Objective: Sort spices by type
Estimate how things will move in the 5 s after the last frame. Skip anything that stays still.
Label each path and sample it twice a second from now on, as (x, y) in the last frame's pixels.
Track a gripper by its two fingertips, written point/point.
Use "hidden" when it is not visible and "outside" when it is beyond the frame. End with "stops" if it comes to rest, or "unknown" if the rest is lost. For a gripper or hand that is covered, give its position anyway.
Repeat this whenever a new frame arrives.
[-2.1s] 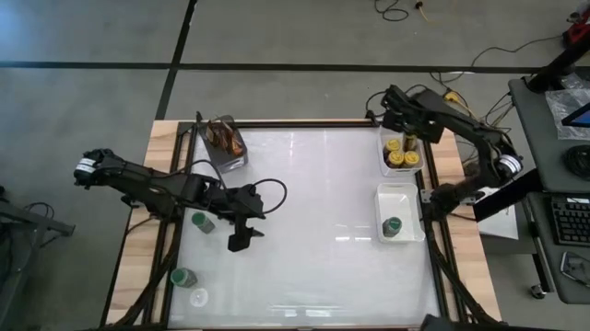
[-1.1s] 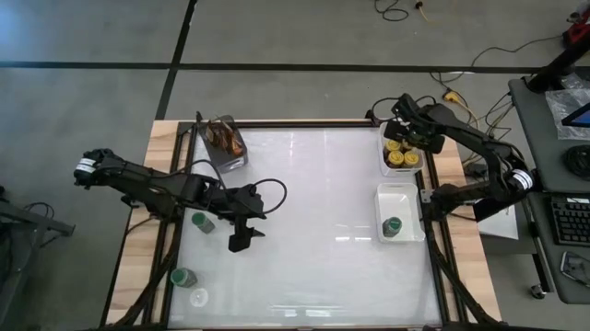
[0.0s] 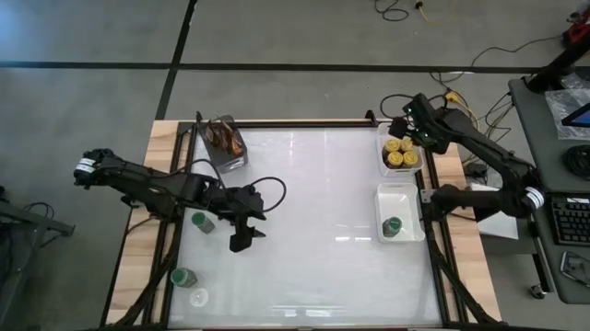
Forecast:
robot's left gripper: (266, 221)/(265, 236) (254, 239)/(253, 252) (232, 233)/(234, 244) (212, 194)/(223, 202) (213, 193)/(229, 201) (216, 196)/(233, 204) (218, 201)/(234, 209) (233, 200)/(240, 207) (274, 190)/(268, 199) (291, 204)/(282, 211) (302, 210)/(293, 217)
robot's right gripper: (400, 135)/(417, 142) (352, 129)/(365, 129) (311, 148)/(323, 141) (303, 153)/(316, 142) (312, 157)/(323, 146) (315, 159)/(326, 147) (318, 163)/(328, 152) (340, 162)/(345, 148) (340, 185)/(341, 170) (360, 187)/(365, 175) (358, 186)/(363, 175)

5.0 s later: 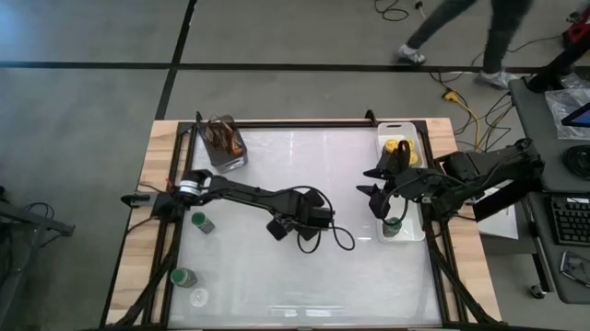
green-capped spice jar: hidden hidden hidden hidden (301, 215) (301, 215) (301, 215) (301, 215) (301, 215) (302, 215) (316, 215)
robot's left gripper: (302, 211)/(294, 218) (305, 210)/(294, 221) (304, 203)/(294, 217) (292, 199)/(286, 217) (255, 185)/(260, 204) (243, 185)/(255, 197) (244, 179)/(258, 190) (246, 182)/(260, 194) (240, 181)/(254, 193) (230, 176)/(243, 189) (237, 175)/(250, 189)
robot's right gripper: (358, 186)/(363, 175) (357, 187)/(363, 175) (358, 184)/(363, 171) (352, 184)/(356, 164) (327, 212)/(324, 187) (310, 222)/(300, 201) (308, 219)/(296, 198) (307, 217)/(294, 199) (309, 217)/(295, 201) (307, 219)/(298, 210) (315, 218)/(308, 208)

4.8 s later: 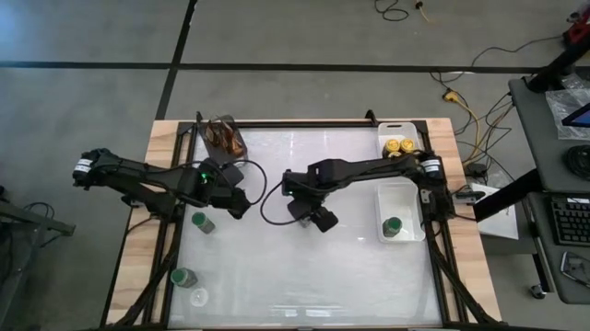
green-capped spice jar: (303, 216) (340, 213) (378, 202) (393, 205) (391, 214) stops
robot's left gripper: (231, 175)/(243, 190) (238, 169)/(250, 183) (242, 161)/(255, 176) stops
robot's right gripper: (308, 220)/(301, 210) (342, 214)/(338, 202) (387, 198)/(389, 187) (395, 213)/(396, 202) (391, 215)/(393, 204) (392, 215)/(393, 204) (394, 215)/(395, 204) (390, 216)/(391, 205) (390, 220)/(390, 207) (386, 219)/(386, 204) (389, 202)/(393, 193)

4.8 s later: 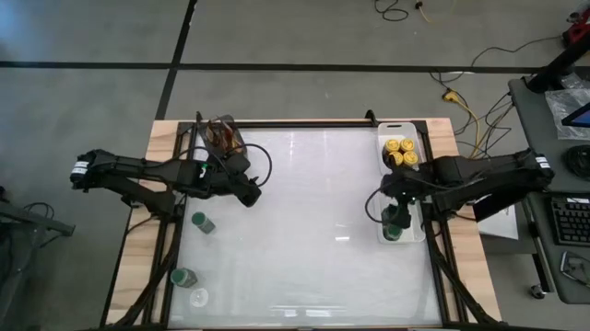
robot's left gripper: (245, 163)/(258, 177) (245, 163)/(258, 177) (245, 164)/(257, 179) (242, 165)/(254, 180) (242, 165)/(253, 180) (241, 165)/(252, 181) (241, 165)/(252, 180) (241, 165)/(252, 180) (241, 165)/(252, 181) (241, 164)/(251, 180) (237, 174)/(245, 191)
robot's right gripper: (384, 210)/(386, 196) (388, 198)/(392, 196) (389, 206)/(390, 205) (388, 207)/(389, 207) (390, 208)/(391, 208) (396, 206)/(397, 205) (404, 215)/(405, 214) (404, 226)/(405, 226) (398, 228)/(399, 227) (405, 225)/(406, 225) (372, 197)/(373, 196)

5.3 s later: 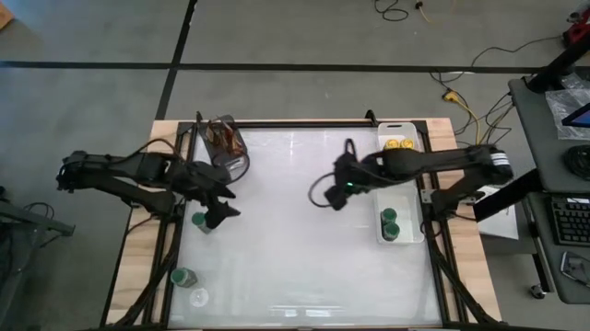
green-capped spice jar: (203, 222) (203, 222) (203, 222) hidden hidden (196, 205) (196, 207) (204, 211) (261, 212) (306, 206) (316, 202)
robot's left gripper: (236, 197)/(240, 213) (195, 202)/(206, 216) (190, 211)/(202, 223) (195, 209)/(207, 221) (203, 202)/(206, 220) (205, 203)/(203, 220) (202, 202)/(200, 219) (204, 208)/(203, 218) (269, 215)/(271, 225) (311, 196)/(316, 206) (319, 193)/(326, 202)
robot's right gripper: (338, 186)/(339, 186) (318, 188)/(318, 187) (318, 187)/(319, 187) (320, 188)/(320, 187) (320, 189)/(321, 188) (328, 200)/(328, 199) (328, 202)/(329, 201) (337, 204)/(337, 203) (357, 192)/(357, 191) (365, 196)/(366, 195) (370, 196)/(370, 194)

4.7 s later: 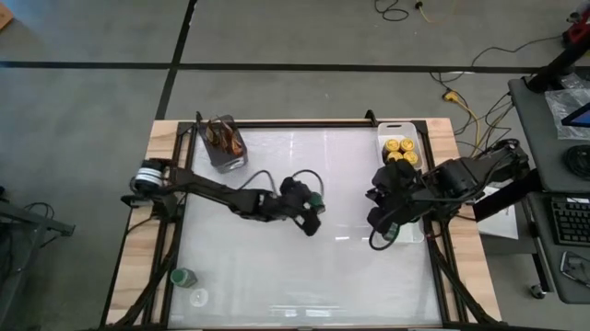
robot's left gripper: (318, 196)/(324, 205) (317, 192)/(325, 200) (320, 192)/(328, 199) (319, 195)/(327, 203) (320, 194)/(327, 201) (319, 193)/(328, 200) (317, 193)/(326, 201) (317, 196)/(327, 207) (310, 196)/(322, 210) (302, 197)/(314, 214) (287, 201)/(292, 222)
robot's right gripper: (367, 196)/(368, 194) (370, 198)/(371, 196) (372, 197)/(372, 196) (372, 197)/(373, 196) (372, 198)/(373, 197) (372, 198)/(373, 197) (372, 198)/(373, 197) (366, 200)/(367, 199) (365, 204)/(369, 195) (362, 203)/(370, 187) (352, 210)/(364, 190)

